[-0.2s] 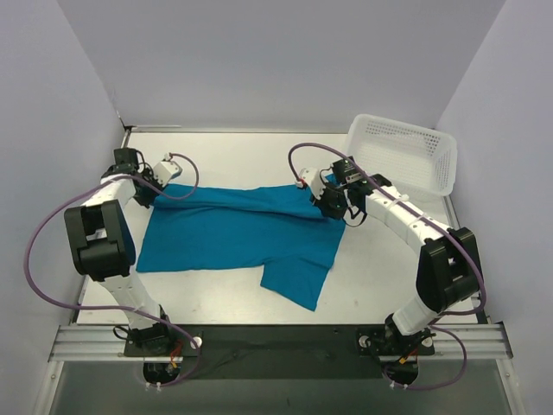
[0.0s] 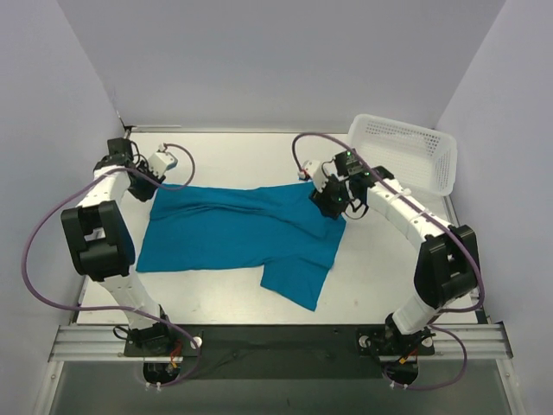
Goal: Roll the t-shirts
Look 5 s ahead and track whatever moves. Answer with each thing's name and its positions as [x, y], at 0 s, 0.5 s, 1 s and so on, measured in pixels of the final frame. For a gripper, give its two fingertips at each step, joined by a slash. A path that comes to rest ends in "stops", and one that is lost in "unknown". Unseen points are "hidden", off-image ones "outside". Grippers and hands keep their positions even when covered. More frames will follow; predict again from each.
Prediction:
robot's left gripper: [147, 192]/[152, 197] [179, 181]/[179, 181] [180, 202]/[180, 202] [180, 204]/[180, 204] [180, 204]/[180, 204] [176, 202]/[176, 202] [173, 200]/[173, 200] [173, 205]/[173, 205] [167, 203]/[167, 203] [168, 199]/[168, 199] [174, 210]/[174, 210]
robot's right gripper: [324, 213]/[329, 204] [308, 196]/[315, 189] [292, 204]/[298, 196] [288, 207]/[293, 202] [287, 208]/[288, 207] [269, 230]/[270, 228] [278, 202]/[280, 201] [282, 207]/[283, 205] [278, 225]/[279, 223] [281, 240]/[281, 239] [312, 213]/[313, 211]

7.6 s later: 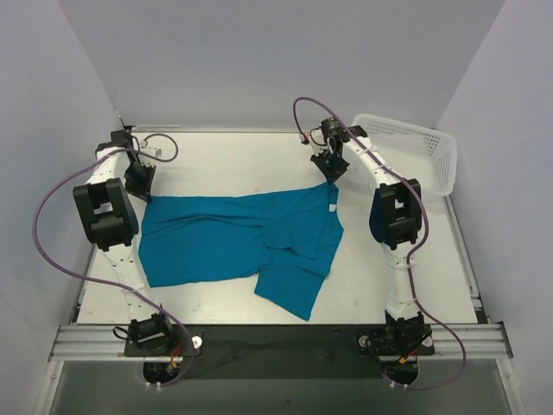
robot's left gripper: [150, 202]/[150, 202] [155, 205]/[155, 205] [152, 205]/[152, 205] [150, 188]/[150, 188] [191, 202]/[195, 205] [213, 205]/[215, 207] [210, 209]/[212, 211] [209, 211]/[209, 212] [209, 212]/[209, 212] [204, 211]/[205, 214] [204, 210]/[207, 214]
robot's right gripper: [329, 184]/[332, 182] [326, 187]/[328, 186] [326, 186]/[327, 184] [327, 183]/[328, 181] [306, 172]/[313, 166] [297, 183]/[302, 179] [296, 184]/[301, 180] stops

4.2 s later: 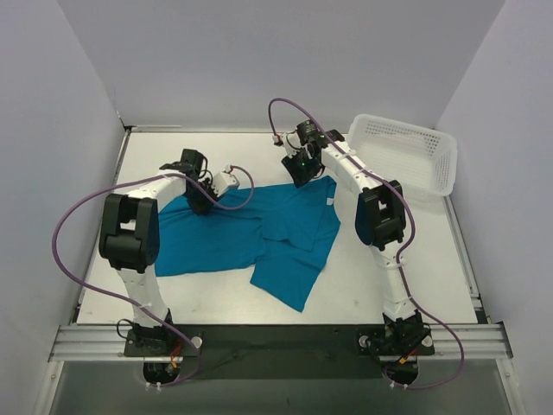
robot's left gripper: [207, 214]/[207, 214] [203, 210]/[205, 213] [205, 211]/[206, 213] [206, 214]/[206, 214] [200, 208]/[202, 211] [203, 211]/[203, 211] [200, 213]/[200, 213] [196, 220]/[196, 221] [165, 209]/[167, 211] [150, 213]/[153, 214] [149, 204]/[151, 205]
robot's right gripper: [297, 187]/[302, 183] [297, 187]/[302, 183] [297, 189]/[302, 185] [297, 189]/[302, 185] [297, 189]/[302, 185] [297, 189]/[302, 185] [297, 189]/[302, 185] [297, 193]/[301, 189] [300, 192]/[305, 187] [311, 193]/[314, 188] [318, 190]/[320, 185]

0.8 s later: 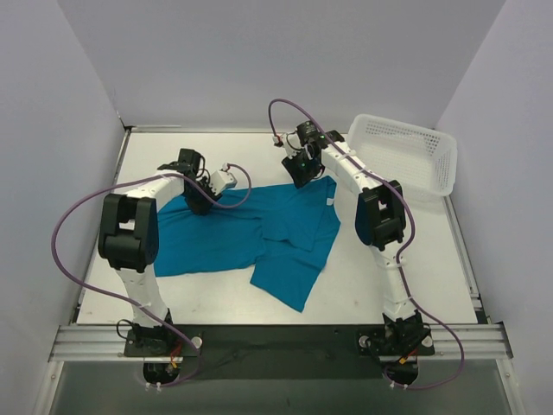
robot's left gripper: [204, 210]/[206, 214] [205, 212]/[205, 212] [203, 210]/[205, 212] [201, 209]/[203, 212] [204, 212]/[204, 212] [197, 218]/[197, 218] [178, 202]/[180, 204] [160, 220]/[162, 221] [149, 203]/[152, 204] [150, 178]/[152, 180] [160, 186]/[161, 186]
robot's right gripper: [297, 188]/[302, 184] [297, 189]/[302, 185] [297, 189]/[302, 185] [297, 189]/[302, 185] [297, 189]/[302, 185] [297, 193]/[302, 188] [297, 193]/[302, 188] [305, 191]/[309, 186] [314, 192]/[317, 186] [313, 187]/[316, 182] [313, 185]/[316, 181]

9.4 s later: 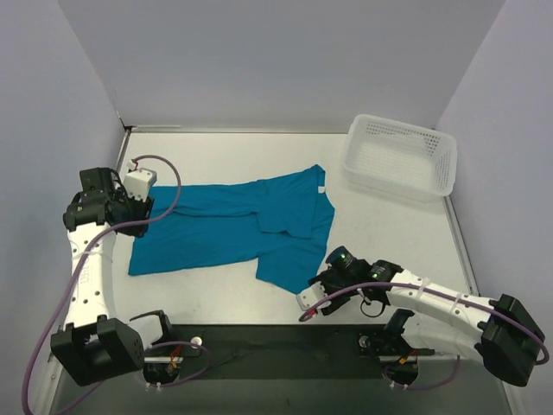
robot's left gripper: [134, 223]/[147, 228] [137, 233]/[149, 237] [138, 233]/[150, 236] [143, 245]/[154, 248] [145, 269]/[161, 272] [123, 260]/[138, 261] [121, 270]/[132, 269] [125, 271]/[135, 270] [127, 274]/[136, 273] [133, 275]/[133, 275] [127, 251]/[127, 251]
robot's right gripper: [325, 296]/[319, 283] [313, 291]/[307, 280] [310, 295]/[304, 287] [313, 290]/[312, 289] [305, 277]/[305, 275] [303, 270]/[304, 268] [310, 269]/[311, 267] [312, 269]/[313, 267] [313, 268]/[314, 266] [316, 263]/[316, 261] [331, 237]/[332, 235]

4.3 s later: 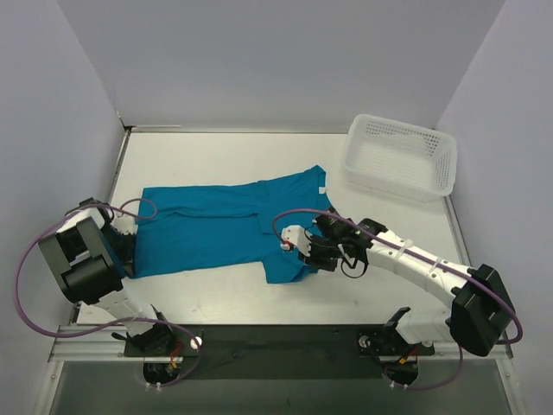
teal t-shirt: [239, 226] [241, 220] [242, 215] [242, 211] stops
robot's left gripper: [130, 275]/[134, 274] [128, 262]/[128, 262] [133, 237]/[133, 237] [140, 214]/[140, 214] [139, 214]/[139, 214] [137, 212]/[137, 212] [130, 205]/[136, 204] [166, 220]/[166, 220] [168, 233]/[168, 233] stops
robot's right gripper: [313, 267]/[313, 265] [324, 251]/[325, 249] [329, 216]/[330, 214] [324, 195]/[325, 194] [319, 193]/[320, 191] [314, 186]/[315, 185] [312, 186]/[319, 178] [300, 207]/[302, 202] [295, 215]/[296, 213] [279, 187]/[280, 185] [283, 203]/[284, 201]

